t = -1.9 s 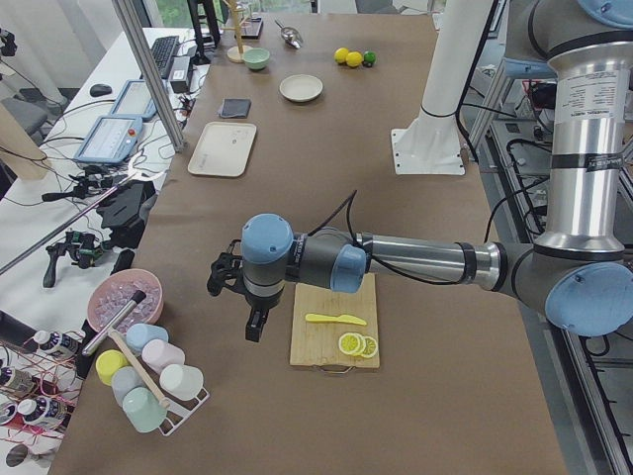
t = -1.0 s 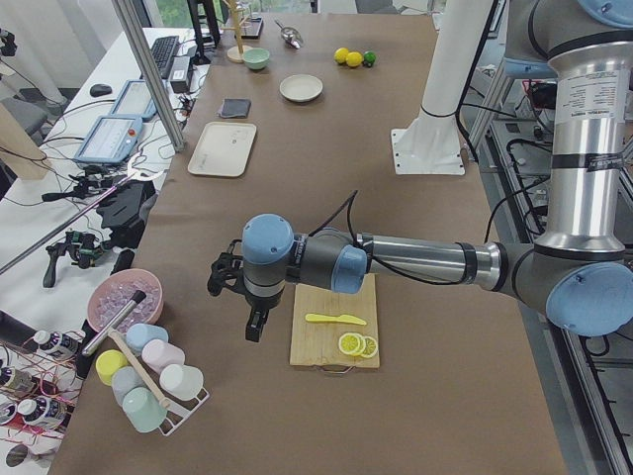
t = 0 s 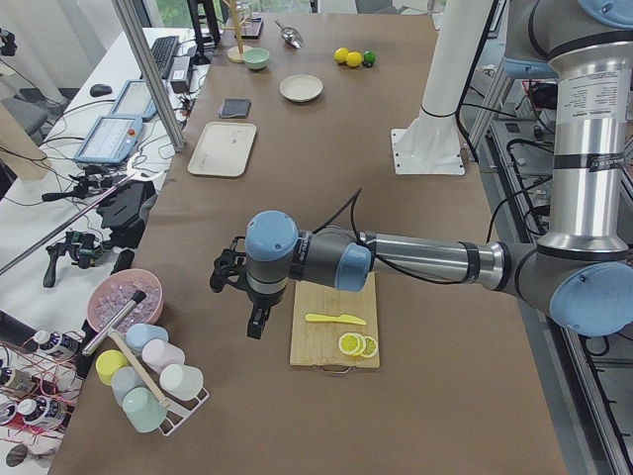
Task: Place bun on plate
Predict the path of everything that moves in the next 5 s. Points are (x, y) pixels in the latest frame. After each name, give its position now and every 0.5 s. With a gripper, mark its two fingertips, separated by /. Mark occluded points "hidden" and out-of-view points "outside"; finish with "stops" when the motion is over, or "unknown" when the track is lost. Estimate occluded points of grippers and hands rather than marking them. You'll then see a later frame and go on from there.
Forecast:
robot's left gripper: (257, 332)/(270, 298) (251, 325)/(265, 291) (242, 312)/(260, 280) (239, 320)/(258, 288) (233, 318)/(250, 285) stops
robot's right gripper: (313, 11)/(313, 3) (309, 9)/(308, 1) (308, 8)/outside (313, 10)/(312, 2) (309, 16)/(307, 10) (304, 36)/(303, 30) (300, 55)/(300, 50) (302, 75)/(302, 68) (306, 82)/(305, 76) (305, 83)/(305, 82) (302, 75)/(302, 74)

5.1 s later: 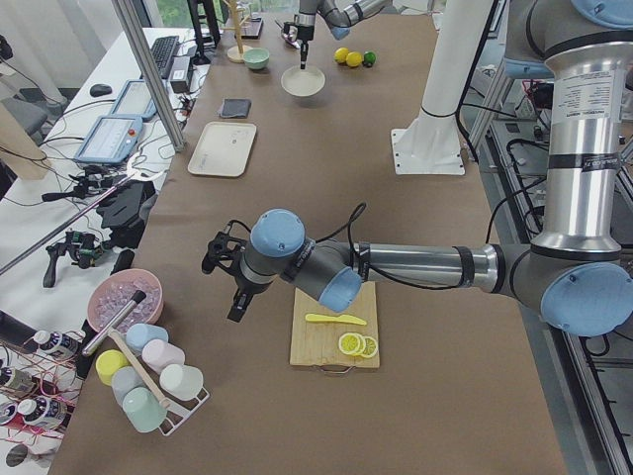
cream round plate: (303, 81) (300, 83) (306, 107) (312, 133) (312, 141) (312, 148) stops
robot's left gripper: (234, 313)/(249, 280) (234, 313)/(249, 280) (234, 313)/(248, 280) (235, 314)/(249, 281) (236, 315)/(249, 282) (241, 293)/(252, 262) (272, 261)/(279, 235) (298, 262)/(306, 237) (310, 276)/(319, 251) (313, 281)/(322, 258) (314, 283)/(324, 261)
robot's right gripper: (302, 73)/(302, 72) (299, 74)/(300, 74) (310, 112)/(310, 112) (316, 136)/(316, 136) (311, 136)/(311, 135) (304, 121)/(307, 115) (294, 88)/(297, 83) (293, 80)/(296, 74) stops

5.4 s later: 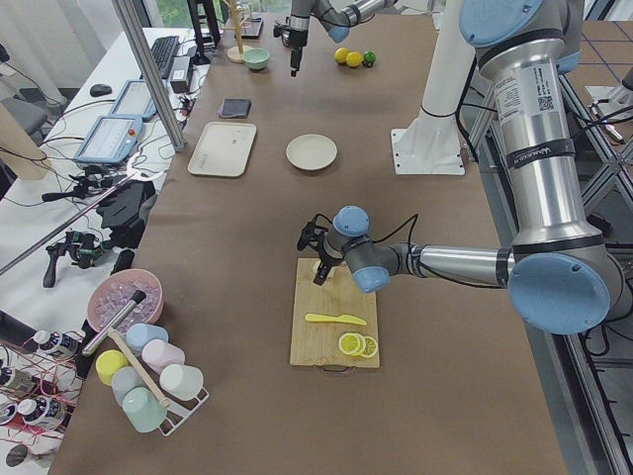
pale bun: (323, 268) (317, 264) (310, 260) (304, 255) (301, 205) (297, 153) (304, 145) (313, 151) (321, 155) stops
robot's left gripper: (316, 282)/(326, 261) (319, 275)/(323, 268) (318, 268)/(319, 266) (296, 248)/(297, 246) (275, 179)/(276, 177) (293, 144)/(293, 142) (311, 142)/(312, 138) (323, 147)/(323, 141) (323, 145)/(323, 139) (295, 140)/(296, 128) (256, 167)/(262, 149)
robot's right gripper: (293, 80)/(296, 75) (293, 80)/(296, 75) (292, 79)/(296, 74) (293, 78)/(296, 73) (292, 78)/(296, 73) (292, 78)/(295, 73) (291, 78)/(295, 72) (292, 78)/(295, 72) (292, 78)/(295, 72) (290, 72)/(293, 66) (292, 51)/(294, 44)

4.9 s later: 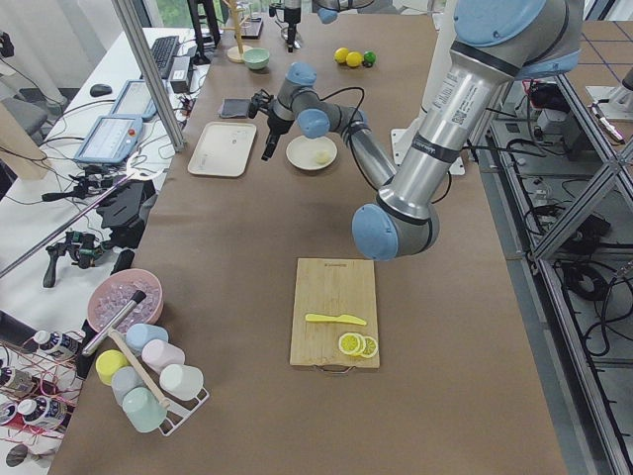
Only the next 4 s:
robot's left gripper: (261, 163)/(267, 145) (231, 203)/(240, 186) (217, 265)/(230, 242) (232, 310)/(245, 280) (250, 329)/(261, 297) (259, 341)/(268, 307) stops
robot's right gripper: (291, 54)/(292, 47) (300, 28)/(303, 20) (301, 18)/(305, 10) (298, 9)/(302, 1) (302, 1)/outside (311, 7)/outside stops

